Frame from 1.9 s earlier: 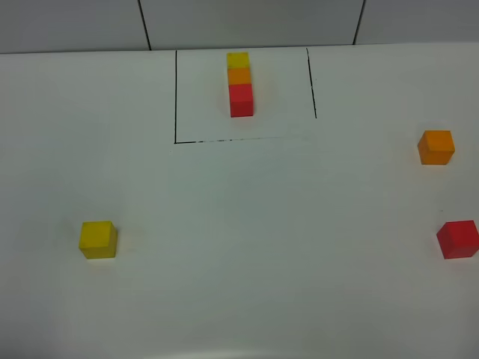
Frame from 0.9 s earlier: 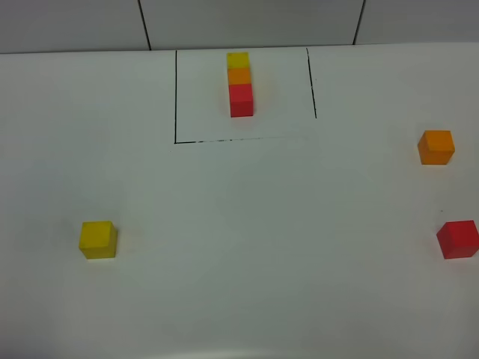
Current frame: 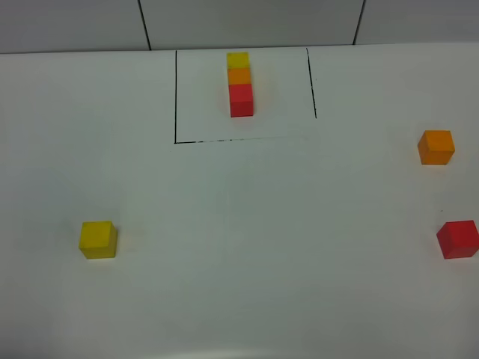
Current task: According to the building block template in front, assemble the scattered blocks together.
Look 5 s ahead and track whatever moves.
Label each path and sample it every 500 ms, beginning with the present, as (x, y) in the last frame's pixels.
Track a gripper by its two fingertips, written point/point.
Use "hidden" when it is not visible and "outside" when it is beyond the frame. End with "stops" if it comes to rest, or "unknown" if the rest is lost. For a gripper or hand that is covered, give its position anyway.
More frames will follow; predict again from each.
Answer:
yellow block: (98, 240) (98, 240) (98, 240) (98, 240) (98, 240) (98, 240) (98, 240) (98, 240) (103, 217) (112, 192) (172, 178)
left gripper: outside outside outside (6, 237)/(52, 234) (34, 243)/(102, 242) (44, 250)/(111, 246) (51, 246)/(118, 243) (64, 252)/(129, 253) (78, 221)/(125, 230) (96, 187)/(124, 204) (164, 168)/(179, 193)

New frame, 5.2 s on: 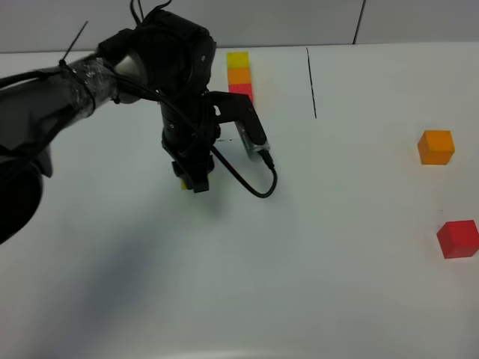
yellow block: (195, 174) (237, 170) (245, 170) (248, 171) stops
left gripper: (189, 163)/(201, 190) (235, 159)/(229, 192) (243, 159)/(236, 193) (246, 160)/(238, 196) (251, 152)/(244, 190) (247, 124)/(240, 159) (187, 69)/(195, 96) (54, 33)/(108, 61) (4, 84)/(39, 100) outside outside

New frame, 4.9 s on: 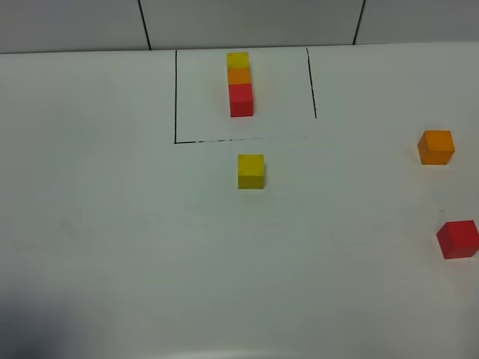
right gripper: outside outside outside outside outside outside outside (430, 153)/(478, 151) (419, 143)/(478, 141) (416, 145)/(474, 143) (417, 155)/(452, 153)

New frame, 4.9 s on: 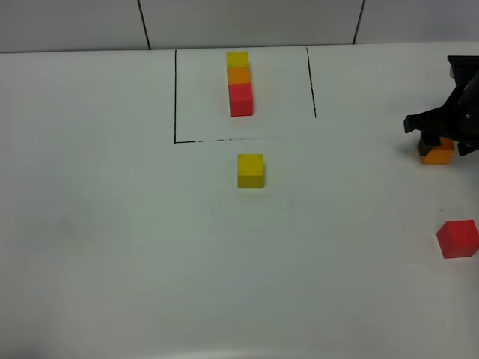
orange block: (436, 147) (393, 151) (335, 158) (307, 166) (285, 172) (277, 173) stops
right gripper: (423, 154)/(460, 154) (384, 160)/(408, 148) (342, 182)/(340, 149) (316, 188)/(311, 156) (297, 193)/(289, 160) (289, 195)/(281, 161) (289, 197)/(279, 162) (285, 202)/(278, 154) (328, 190)/(348, 159) (413, 230)/(474, 220) (423, 250)/(478, 242)

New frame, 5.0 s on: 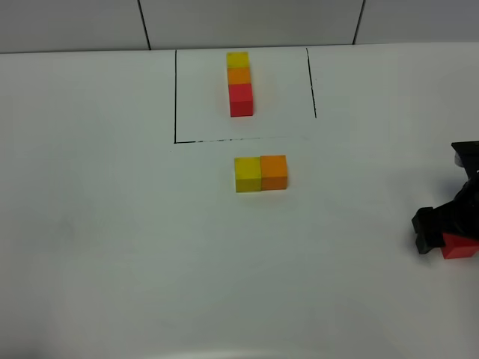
red block: (458, 239) (445, 224) (367, 175) (322, 170) (314, 169) (306, 168) (304, 169) (301, 171) stops
right gripper: (424, 252)/(478, 244) (432, 238)/(464, 224) (367, 202)/(375, 170) (337, 194)/(327, 160) (327, 191)/(318, 159) (320, 191)/(310, 158) (318, 192)/(308, 159) (314, 194)/(305, 160) (314, 194)/(305, 160) (309, 191)/(304, 149) (321, 175)/(325, 139)

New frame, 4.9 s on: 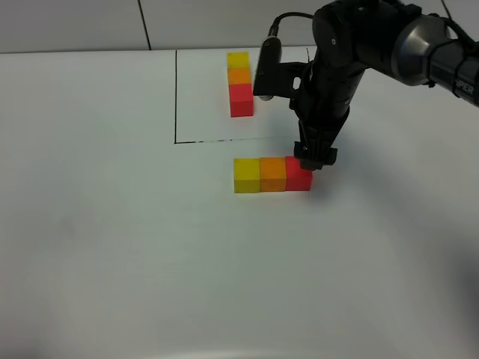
orange block: (272, 174) (272, 174) (272, 174) (272, 174) hidden hidden hidden hidden (267, 178) (266, 180) (264, 183)
red block: (299, 173) (299, 173) (299, 173) (299, 173) (299, 173) (299, 173) (297, 175) (286, 185) (275, 196) (269, 203) (266, 207)
right gripper: (312, 168)/(312, 132) (349, 194)/(365, 163) (365, 210)/(387, 180) (341, 202)/(340, 162) (319, 202)/(316, 160) (297, 203)/(293, 158) (277, 202)/(275, 159) (266, 196)/(278, 168) (254, 190)/(282, 178) (249, 190)/(282, 185) (248, 194)/(280, 191)

